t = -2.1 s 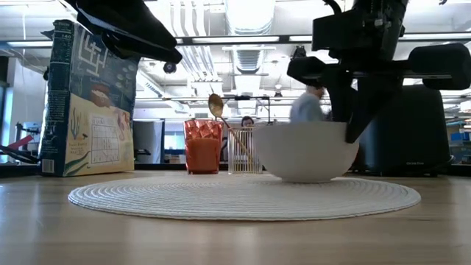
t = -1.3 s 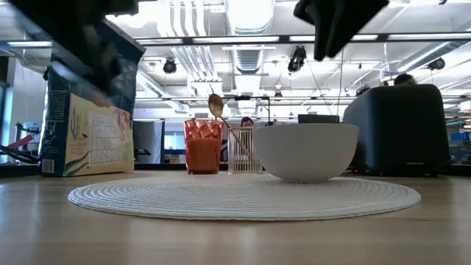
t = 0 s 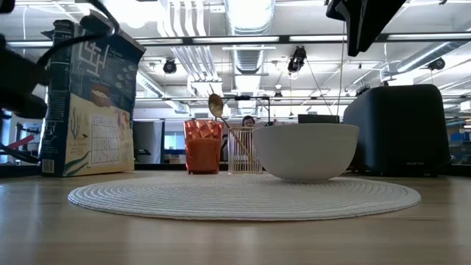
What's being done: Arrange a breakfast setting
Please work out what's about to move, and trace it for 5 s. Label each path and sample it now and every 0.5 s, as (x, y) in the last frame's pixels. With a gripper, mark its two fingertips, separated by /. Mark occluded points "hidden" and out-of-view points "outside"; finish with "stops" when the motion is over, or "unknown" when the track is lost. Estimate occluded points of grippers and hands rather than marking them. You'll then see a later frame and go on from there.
beige plate: hidden hidden hidden hidden (129, 148) (165, 164) (175, 177) stops
robot's left gripper: outside outside outside outside (140, 137)/(140, 137) (156, 155)/(156, 155) (162, 170)/(163, 170) (189, 130)/(189, 129) (194, 121)/(191, 122) (206, 108)/(204, 111) (201, 118)/(201, 119)
robot's right gripper: (363, 50)/(355, 54) (361, 50)/(354, 54) (360, 50)/(353, 53) (360, 50)/(353, 53) (372, 54)/(364, 57) (374, 54)/(365, 57) (374, 54)/(364, 57) (375, 53)/(365, 56) (374, 53)/(369, 54) (399, 92)/(394, 92) (399, 97)/(393, 97)

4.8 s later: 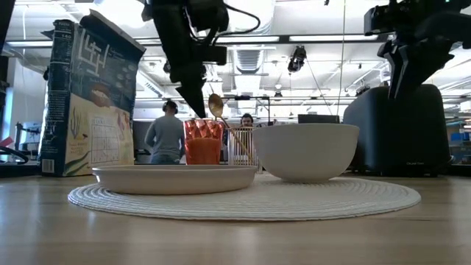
red faceted drinking glass: (203, 146) (203, 146) (199, 145) (195, 143) (201, 137) (214, 128) (225, 122) (226, 131) (227, 139) stops
robot's left gripper: (203, 115)/(203, 116) (198, 126)/(198, 127) (200, 128)/(200, 129) (198, 128)/(198, 128) (207, 106)/(207, 106) (223, 89)/(223, 89) (224, 97)/(224, 97) (224, 112)/(224, 112) (224, 112)/(225, 111) (225, 108)/(225, 107) (231, 72)/(231, 71)

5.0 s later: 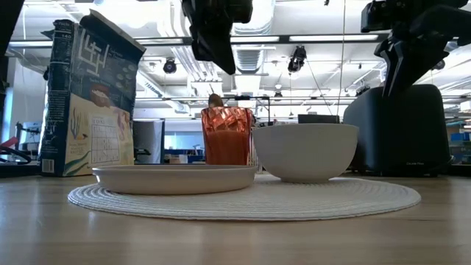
robot's left gripper: (231, 72)/(231, 71) (188, 66)/(188, 65) (180, 38)/(180, 36) (181, 67)/(180, 58) (196, 31)/(193, 16) (190, 24)/(185, 9) (167, 37)/(159, 21) stops
robot's right gripper: (393, 95)/(388, 95) (393, 95)/(388, 95) (391, 95)/(386, 95) (365, 86)/(364, 87) (349, 86)/(348, 87) (318, 103)/(317, 101) (303, 121)/(305, 121) (309, 137)/(312, 136) (309, 143)/(310, 142) stops

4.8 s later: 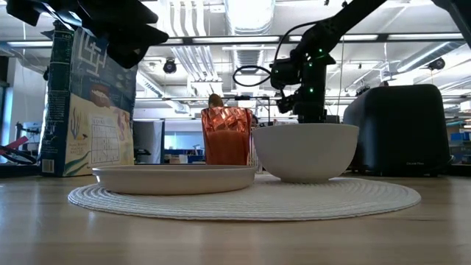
orange square bowl: hidden hidden hidden (296, 119) (292, 92) (307, 66) (362, 41) (439, 27) hidden hidden hidden
robot's left gripper: (165, 37)/(157, 21) (165, 37)/(156, 21) (165, 37)/(156, 22) (165, 36)/(156, 20) (165, 35)/(156, 20) (167, 30)/(157, 14) (168, 26)/(159, 8) (167, 13)/outside (150, 6)/outside (139, 2)/outside (139, 8)/outside
robot's right gripper: (310, 143)/(310, 143) (309, 136)/(309, 136) (303, 122)/(303, 122) (295, 101)/(295, 101) (294, 70)/(294, 70) (309, 42)/(309, 42) outside outside outside outside outside

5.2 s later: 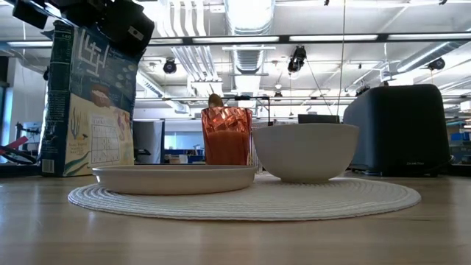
robot's left gripper: (139, 10)/outside (146, 16)/outside (147, 14)/outside (141, 8)/outside (132, 7)/outside outside outside outside outside outside outside
robot's right gripper: outside outside outside outside outside (364, 37)/(370, 37) (369, 57)/(375, 56) (318, 28)/(320, 36) (294, 76)/(294, 78) (266, 108)/(264, 107) (265, 127)/(262, 125)

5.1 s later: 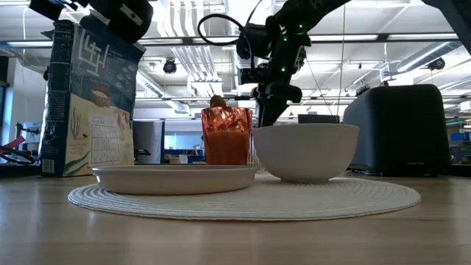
gold wire utensil holder: (247, 150) (246, 150) (249, 150) (257, 150) (267, 150) (273, 151) stops
gold spoon: (233, 130) (232, 131) (235, 130) (247, 132) (260, 134) (266, 136) stops
robot's right gripper: (264, 127)/(262, 125) (257, 125)/(255, 124) (258, 137)/(255, 136) (258, 137)/(258, 137) (268, 138)/(268, 138) (271, 137)/(271, 137) (267, 122)/(267, 122) (278, 110)/(279, 111) (310, 62)/(312, 66) (325, 38)/(327, 46) (327, 85)/(327, 92)

